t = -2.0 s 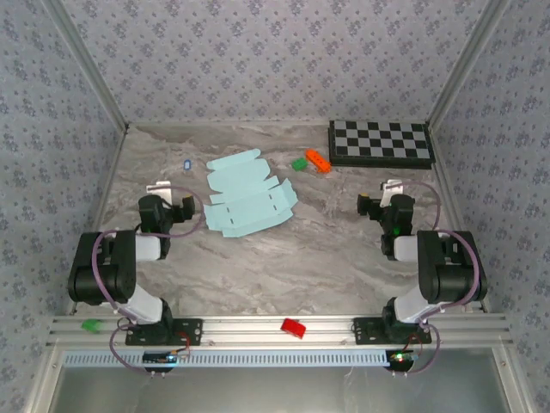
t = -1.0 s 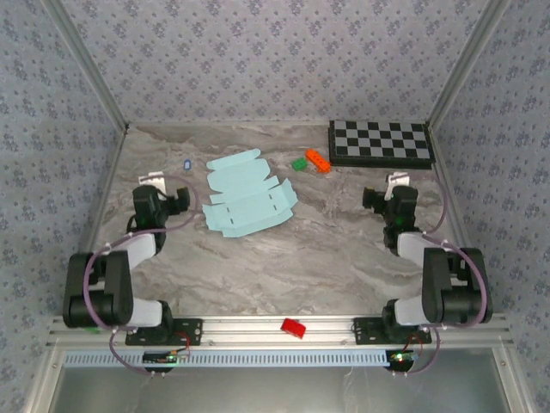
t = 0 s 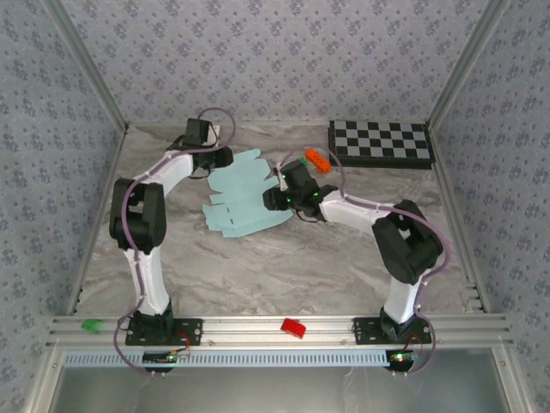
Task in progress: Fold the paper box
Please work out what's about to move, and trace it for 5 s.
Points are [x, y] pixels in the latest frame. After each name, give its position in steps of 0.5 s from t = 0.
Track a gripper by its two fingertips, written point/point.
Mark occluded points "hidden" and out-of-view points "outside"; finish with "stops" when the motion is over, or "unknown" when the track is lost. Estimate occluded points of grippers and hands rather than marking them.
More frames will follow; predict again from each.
light blue paper box: [249, 194] [249, 194] [251, 202] [253, 209] [255, 216] [255, 216] [258, 216] [268, 222] [272, 224] stops
robot's left gripper: [225, 159]/[230, 158] [233, 166]/[234, 166] [232, 181]/[232, 181] [243, 216]/[243, 216] [232, 192]/[237, 192] [229, 193]/[229, 193] [232, 214]/[232, 214] [253, 233]/[253, 233] [256, 206]/[256, 206] [257, 215]/[257, 215] [260, 228]/[260, 228]
robot's right gripper: [269, 197]/[282, 194] [265, 209]/[266, 209] [271, 215]/[271, 215] [286, 208]/[287, 208] [286, 204]/[288, 203] [283, 215]/[284, 215] [281, 206]/[281, 206] [279, 198]/[281, 198] [288, 197]/[289, 197] [299, 212]/[299, 212] [295, 205]/[295, 205]

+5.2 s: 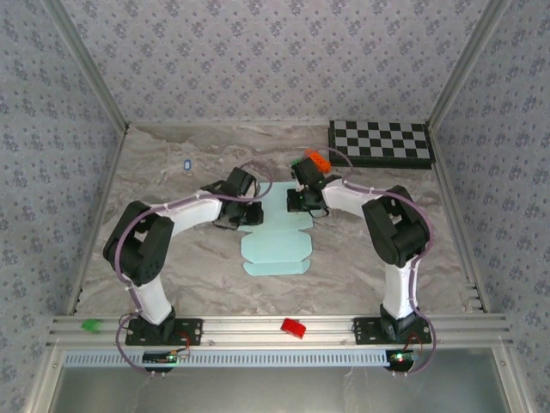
robot's left gripper: [257, 220]/[259, 219] [240, 180]/[250, 179] [236, 183]/[248, 182] [235, 187]/[248, 186] [234, 188]/[247, 187] [237, 187]/[248, 186] [244, 184]/[253, 183] [253, 183]/[262, 182] [255, 184]/[264, 182] [247, 170]/[258, 169] [246, 189]/[253, 189]
robot's right gripper: [294, 205]/[294, 205] [282, 202]/[283, 202] [281, 208]/[281, 208] [280, 207]/[280, 207] [280, 208]/[280, 208] [280, 208]/[280, 208] [279, 207]/[279, 207] [279, 207]/[279, 207] [279, 207]/[279, 207] [282, 200]/[284, 200] [285, 192]/[286, 192]

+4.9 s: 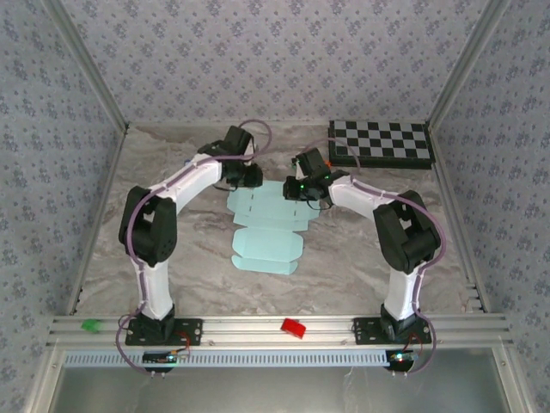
robot's left gripper: [250, 181]/[257, 181] [228, 213]/[239, 212] [227, 219]/[240, 218] [232, 218]/[245, 217] [238, 214]/[248, 213] [248, 213]/[257, 212] [253, 218]/[262, 217] [246, 204]/[251, 204] [262, 222]/[262, 222] [260, 228]/[260, 228] [256, 224]/[256, 224]
robot's right gripper: [287, 192]/[288, 192] [279, 203]/[280, 204] [278, 209]/[279, 209] [279, 210]/[280, 210] [279, 211]/[280, 211] [279, 211]/[280, 211] [279, 211]/[280, 211] [280, 204]/[283, 204] [285, 176]/[296, 175] stops

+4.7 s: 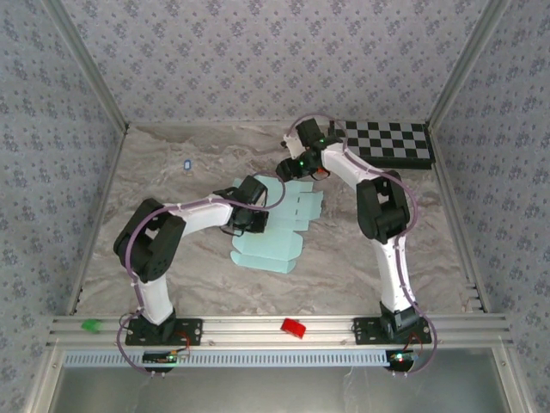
light blue paper box: [272, 220] [271, 219] [271, 219] [271, 219] [267, 217] [266, 213] [265, 209] [264, 207] [263, 205] stops
robot's left gripper: [258, 226]/[258, 226] [256, 224]/[257, 224] [256, 223]/[257, 224] [256, 223]/[256, 223] [250, 223]/[252, 223] [231, 230]/[239, 229] [232, 233]/[238, 232] [234, 233]/[234, 233] [238, 227]/[238, 227] [240, 225]/[240, 224] [241, 224]/[241, 224]
robot's right gripper: [281, 177]/[295, 172] [282, 178]/[294, 173] [282, 183]/[291, 179] [287, 182]/[290, 180] [288, 180]/[288, 179] [288, 175]/[289, 175] [287, 172]/[287, 172] [283, 176]/[283, 176] [275, 178]/[275, 178] [270, 181]/[270, 181] [268, 182]/[268, 182]

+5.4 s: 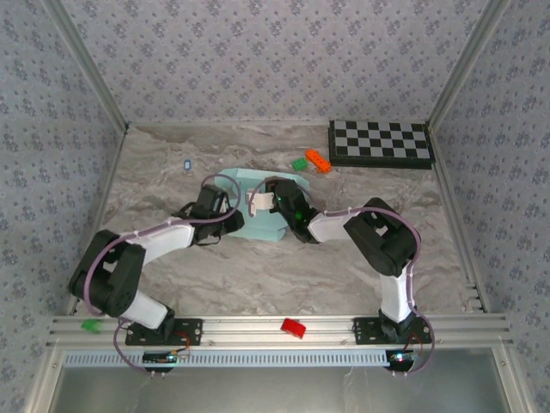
robot's left gripper: [234, 222]/[240, 220] [186, 197]/[203, 191] [185, 189]/[202, 183] [201, 185]/[217, 181] [209, 187]/[224, 185] [216, 186]/[229, 187] [222, 186]/[235, 189] [229, 184]/[242, 187] [236, 182]/[248, 185] [240, 181]/[249, 184] [240, 183]/[243, 184]

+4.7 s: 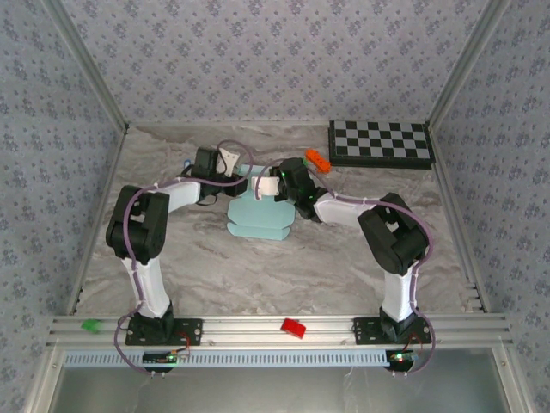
robot's left gripper: [240, 182]/[246, 184] [241, 184]/[242, 184] [236, 182]/[238, 182] [227, 185]/[229, 185] [227, 192]/[228, 191] stops
robot's right gripper: [271, 174]/[271, 174] [270, 176]/[270, 171] [267, 173]/[273, 154] [276, 149]/[296, 135] [283, 161]/[296, 157] [285, 164]/[287, 164] [283, 169]/[284, 169] [278, 175]/[278, 175] [272, 172]/[272, 172] [280, 176]/[281, 177] [290, 179]/[290, 179]

